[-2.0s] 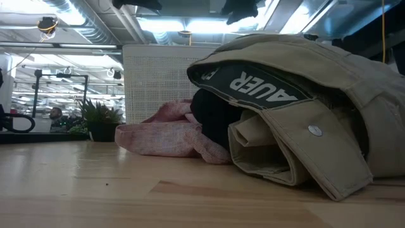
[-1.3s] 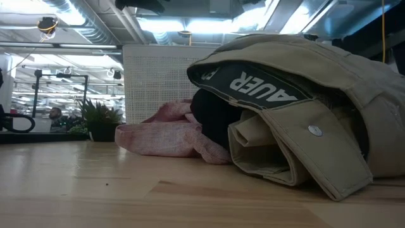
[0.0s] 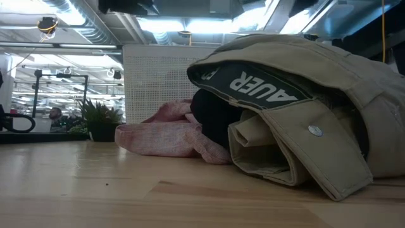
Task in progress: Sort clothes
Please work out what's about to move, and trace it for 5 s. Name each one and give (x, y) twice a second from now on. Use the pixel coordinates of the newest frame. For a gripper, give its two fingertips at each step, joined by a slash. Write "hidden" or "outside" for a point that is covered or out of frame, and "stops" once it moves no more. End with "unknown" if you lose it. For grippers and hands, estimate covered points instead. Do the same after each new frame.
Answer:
khaki trousers: (305, 113) (305, 113) (305, 113) (305, 113) (305, 113) (305, 121) (311, 127) (300, 113) (282, 82) (255, 50) (216, 15)
black garment: (263, 118) (263, 118) (263, 118) (263, 118) (263, 118) (260, 118) (261, 119) (260, 116) (263, 108) (268, 105) (278, 109)
left gripper: (103, 13)/(147, 15) (102, 14)/(144, 11) (100, 16)/(142, 8) stops
right gripper: (289, 16)/(299, 10) (292, 22)/(298, 26) (294, 27)/(297, 42) (297, 25)/(308, 46) (291, 24)/(302, 44) (285, 47)/(318, 58) (300, 79)/(325, 85) (301, 67)/(314, 71) (296, 31)/(306, 36) (292, 9)/(301, 15) outside

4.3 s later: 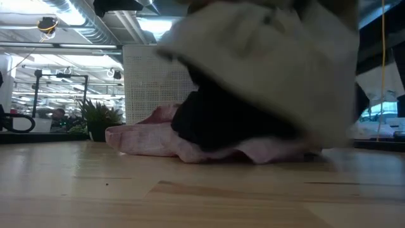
khaki trousers: (271, 63) (232, 29) (210, 24) hidden hidden hidden hidden hidden hidden hidden hidden
black garment: (265, 104) (274, 107) (278, 109) (278, 109) (278, 109) (278, 109) (278, 109) (278, 109) (278, 109) (279, 110) (282, 112)
right gripper: (292, 9)/(301, 15) outside (216, 18)/(224, 20) (216, 25)/(225, 28) (215, 36)/(226, 42) (214, 48)/(227, 56) (205, 63)/(228, 71) (225, 48)/(243, 54) (251, 25)/(262, 29) (271, 24)/(278, 27) (281, 56)/(290, 60)

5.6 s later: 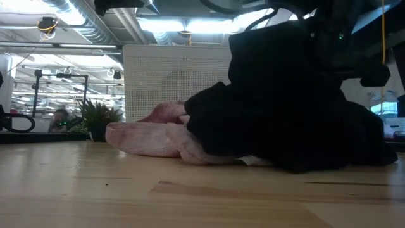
black garment: (285, 114) (256, 79) (228, 43) (204, 11) (215, 33) (206, 47) (200, 51) stops
pink cloth: (228, 132) (231, 130) (233, 129) (235, 128) (235, 128) (235, 128) (235, 128) (235, 128) (233, 131) (237, 134) (254, 134)
right gripper: (292, 95)/(305, 100) outside outside outside (214, 4)/(221, 8) (215, 30)/(223, 34) (246, 8)/(252, 30) (257, 42)/(260, 68) (255, 102)/(274, 113) (260, 118)/(282, 128) (277, 117)/(288, 120)

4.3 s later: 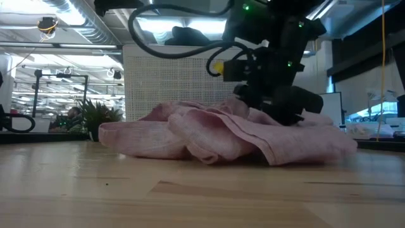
pink cloth: (230, 134) (248, 134) (246, 98) (223, 33) (218, 29) hidden hidden hidden (212, 67) stops
right gripper: (253, 119)/(280, 130) (270, 117)/(286, 123) (270, 58)/(281, 62) outside (224, 48)/(233, 51) (222, 62)/(232, 65) (220, 63)/(238, 66) (224, 44)/(243, 47) (230, 24)/(242, 23) (235, 13)/(241, 18) (240, 8)/(241, 25)

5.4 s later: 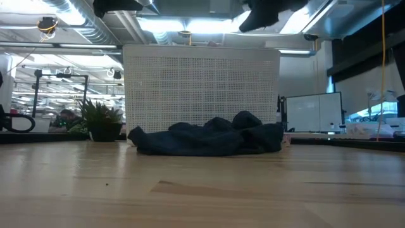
dark navy garment: (209, 137) (209, 137) (209, 139) (208, 139) (214, 138) (217, 101) (218, 55) (219, 32) (219, 43) (219, 46) (218, 47)
white laundry basket: (202, 96) (202, 96) (202, 96) (202, 96) (202, 96) (205, 96) (210, 96) stops
right gripper: (243, 5)/(240, 30) (229, 74)/(235, 90) (223, 130)/(241, 139) (230, 139)/(242, 144) (242, 133)/(251, 137) (236, 91)/(245, 94) (226, 40)/(235, 43) (221, 18)/(229, 22) (221, 41)/(229, 45) (218, 47)/(229, 51) (217, 46)/(230, 51)

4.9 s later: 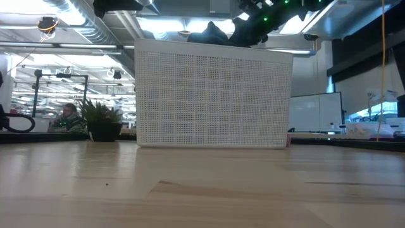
left gripper: (99, 17)/(142, 10) (99, 17)/(142, 10) (99, 17)/(142, 10) (99, 17)/(142, 10) (99, 17)/(142, 10) (99, 17)/(142, 10) (103, 15)/(144, 3) (116, 10)/(144, 0) (114, 11)/(142, 0) (111, 12)/(141, 0) (105, 15)/(139, 0)
right gripper: (215, 48)/(229, 53) (226, 35)/(237, 40) (236, 24)/(245, 28) (236, 23)/(245, 27) (236, 20)/(243, 26) (237, 13)/(239, 20) (241, 3)/(246, 15) (263, 14)/(248, 38) (263, 13)/(255, 25) (270, 14)/(262, 28) (280, 15)/(272, 29)

